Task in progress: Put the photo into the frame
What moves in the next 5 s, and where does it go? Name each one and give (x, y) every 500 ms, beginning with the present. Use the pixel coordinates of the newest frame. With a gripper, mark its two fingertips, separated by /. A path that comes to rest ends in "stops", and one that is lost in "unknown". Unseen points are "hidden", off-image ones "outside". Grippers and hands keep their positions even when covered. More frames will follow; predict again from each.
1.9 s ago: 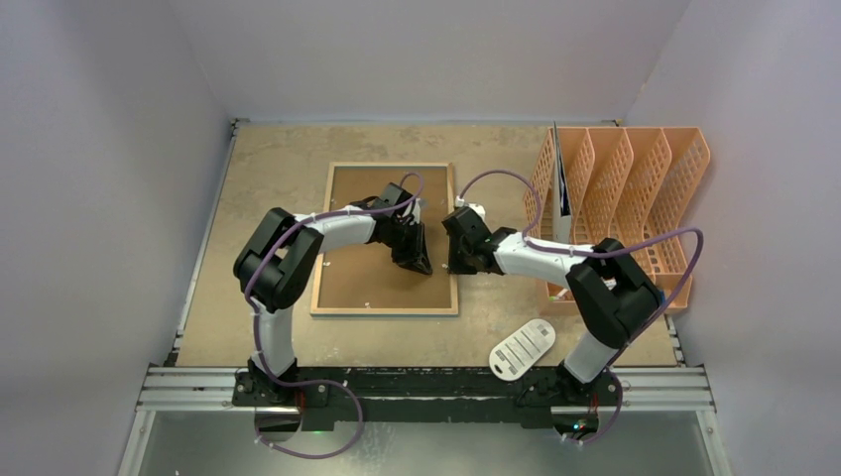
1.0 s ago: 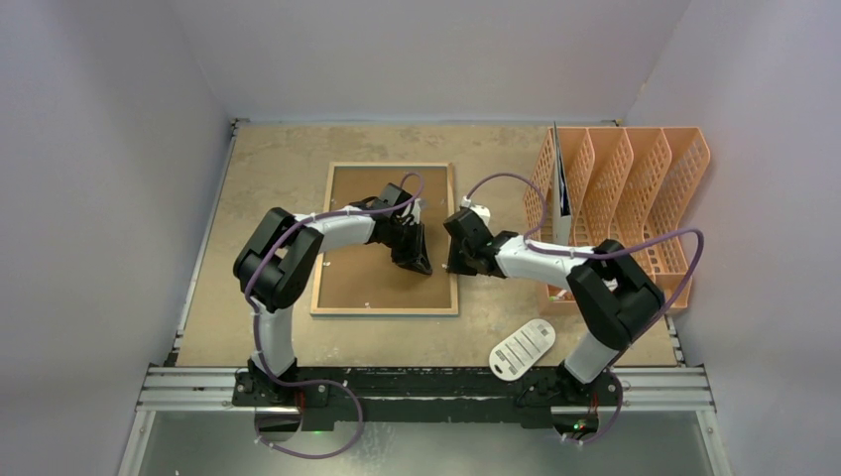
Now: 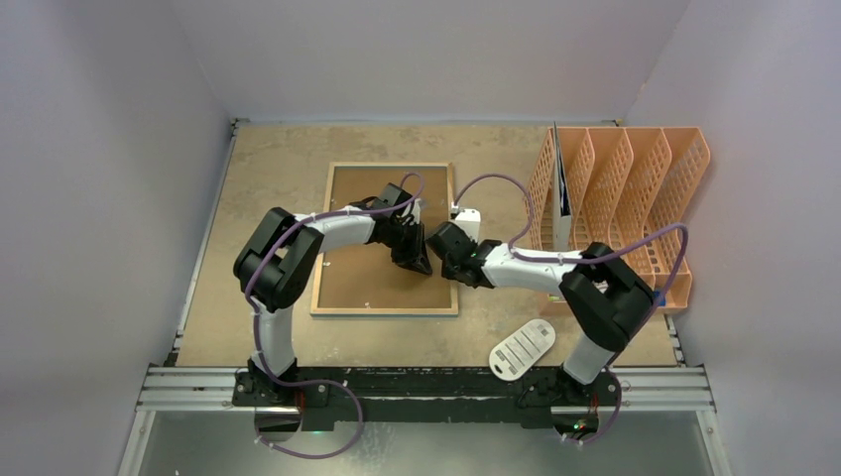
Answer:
robot's left gripper: (426, 276)/(429, 275) (426, 276)/(429, 275) (426, 276)/(429, 275) (426, 276)/(429, 275) (426, 276)/(429, 275) (426, 277)/(429, 276) (426, 276)/(430, 276) (426, 270)/(435, 269) (403, 253)/(412, 251) stops
robot's right gripper: (453, 265)/(458, 266) (444, 257)/(456, 258) (449, 262)/(455, 263) (447, 263)/(459, 264) (444, 265)/(457, 266) (447, 265)/(454, 265) (448, 264)/(455, 264) (437, 236)/(455, 237) (436, 204)/(455, 207) (443, 197)/(459, 200) (449, 196)/(453, 196)

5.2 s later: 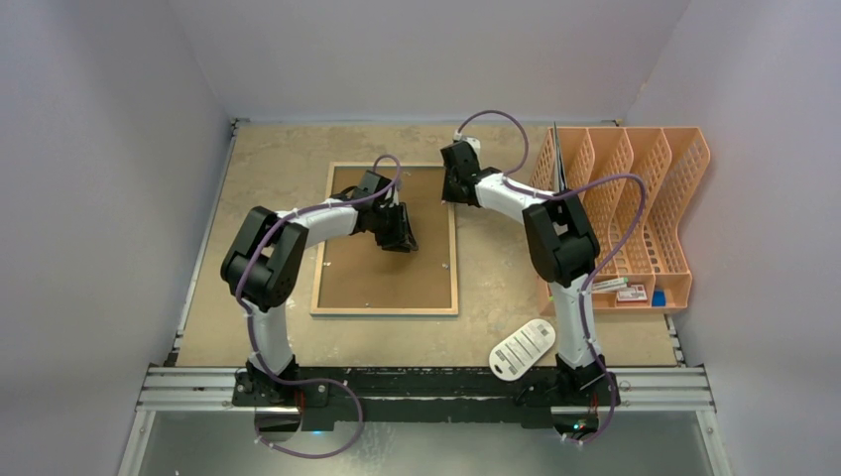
robot's left gripper: (408, 249)/(416, 247) (409, 249)/(417, 247) (411, 248)/(418, 246) (415, 242)/(423, 240) (337, 211)/(364, 204) (308, 233)/(333, 224) (317, 238)/(334, 230) (319, 242)/(334, 235) stops
robot's right gripper: (447, 196)/(453, 196) (444, 197)/(452, 198) (445, 199)/(451, 199) (445, 199)/(451, 200) (440, 195)/(455, 197) (436, 190)/(456, 192) (413, 141)/(436, 133) (401, 163)/(421, 144) (404, 172)/(419, 153) (408, 174)/(418, 160) (412, 167)/(415, 164)

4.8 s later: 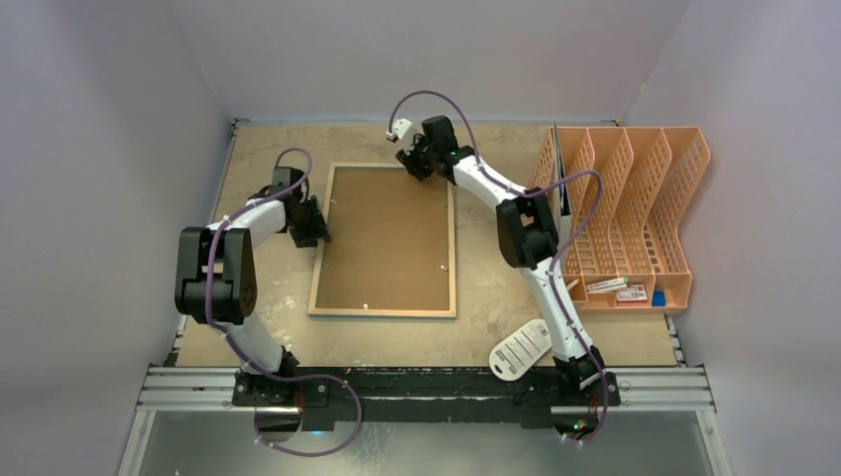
robot's left gripper: (318, 243)/(329, 238) (318, 243)/(329, 238) (312, 208)/(333, 199) (345, 153)/(362, 148) (378, 146)/(391, 144) (388, 156)/(394, 155) (391, 158)/(396, 158) (391, 157)/(396, 157) (372, 154)/(383, 150) (334, 197)/(356, 190) (301, 243)/(327, 235)
robot's right gripper: (410, 171)/(415, 163) (411, 166)/(414, 163) (411, 154)/(426, 150) (405, 168)/(418, 175) (406, 174)/(415, 182) (403, 168)/(410, 175) (401, 166)/(408, 171) (399, 163)/(410, 169) (419, 139)/(434, 145) (441, 238)/(466, 237) (435, 265)/(456, 259)

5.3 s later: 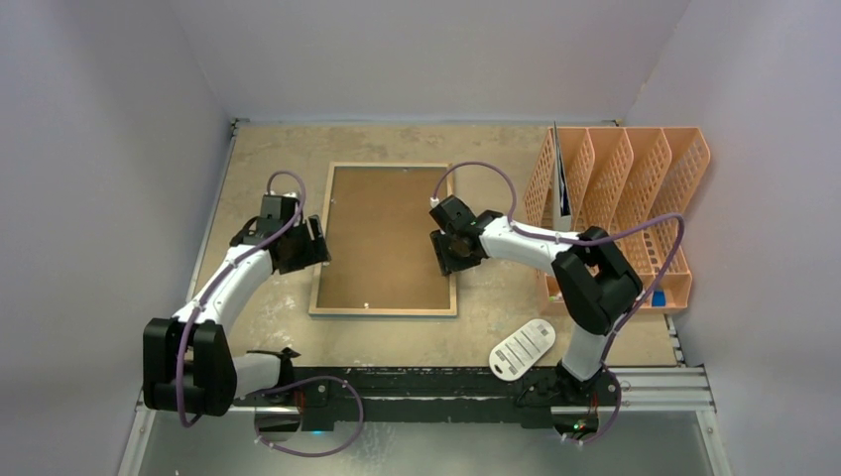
robot's left gripper: (304, 265)/(329, 257) (306, 267)/(328, 259) (308, 273)/(328, 265) (309, 276)/(328, 268) (310, 277)/(328, 269) (309, 278)/(328, 269) (296, 263)/(323, 252) (288, 265)/(316, 254) stops
robot's right gripper: (446, 272)/(460, 268) (450, 269)/(456, 268) (449, 269)/(454, 269) (435, 269)/(449, 266) (441, 266)/(446, 265) (429, 255)/(452, 251) (431, 264)/(450, 256) stops

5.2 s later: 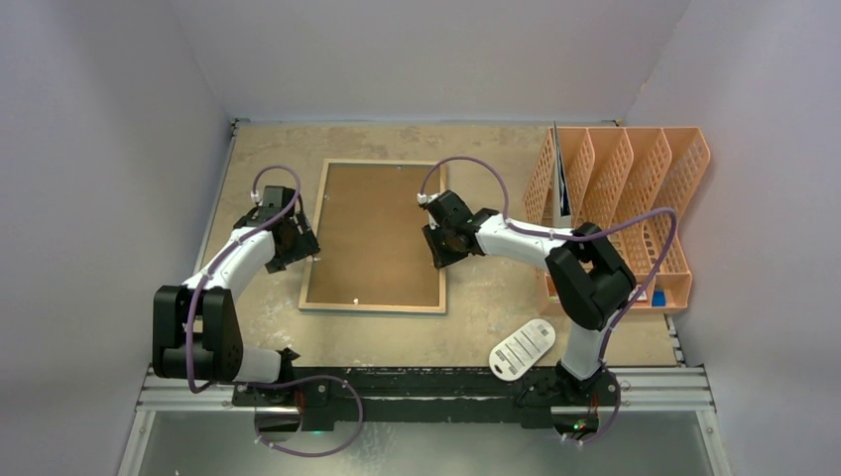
wooden picture frame with brown backing: (378, 237) (380, 234) (381, 231) (383, 231) (385, 230) (385, 229) (385, 229) (386, 229) (386, 229) (387, 228) (396, 225)
robot's left gripper: (284, 266)/(312, 254) (277, 245)/(306, 232) (287, 258)/(314, 245) (308, 260)/(322, 253) (316, 256)/(325, 250) (319, 253)/(327, 248) (319, 253)/(327, 249) (319, 253)/(328, 248) (319, 253)/(328, 248) (320, 251)/(328, 246) (329, 251)/(338, 246)
robot's right gripper: (438, 262)/(446, 259) (441, 244)/(449, 241) (431, 258)/(453, 250) (437, 254)/(450, 250) (438, 256)/(449, 252) (440, 257)/(450, 252) (440, 256)/(450, 251) (438, 260)/(451, 252) (442, 258)/(450, 253) (444, 258)/(451, 253) (418, 257)/(423, 254)

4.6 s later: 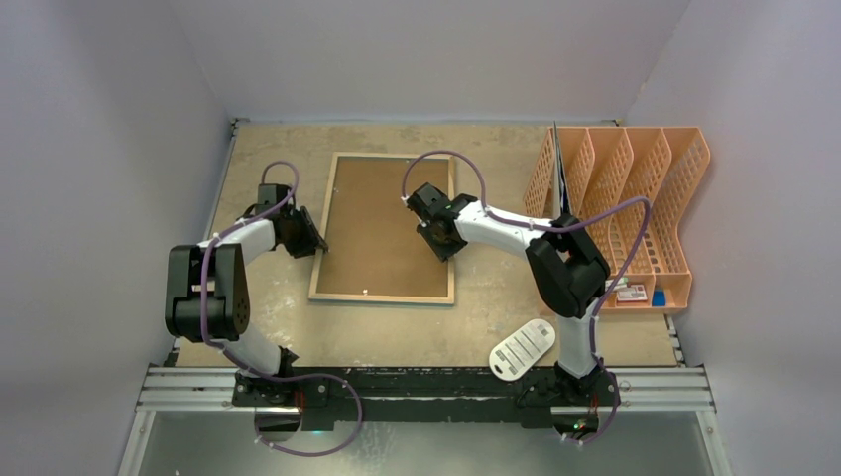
robot's left gripper: (320, 251)/(328, 246) (329, 251)/(339, 245) (325, 254)/(342, 244) (331, 255)/(346, 246) stops
robot's right gripper: (444, 257)/(451, 252) (417, 257)/(425, 252) (440, 233)/(462, 227) (449, 246)/(469, 242) (458, 245)/(466, 244) (458, 246)/(465, 244) (458, 246)/(465, 244) (458, 247)/(465, 244) (456, 246)/(471, 242) (449, 233)/(468, 229) (444, 247)/(466, 240)

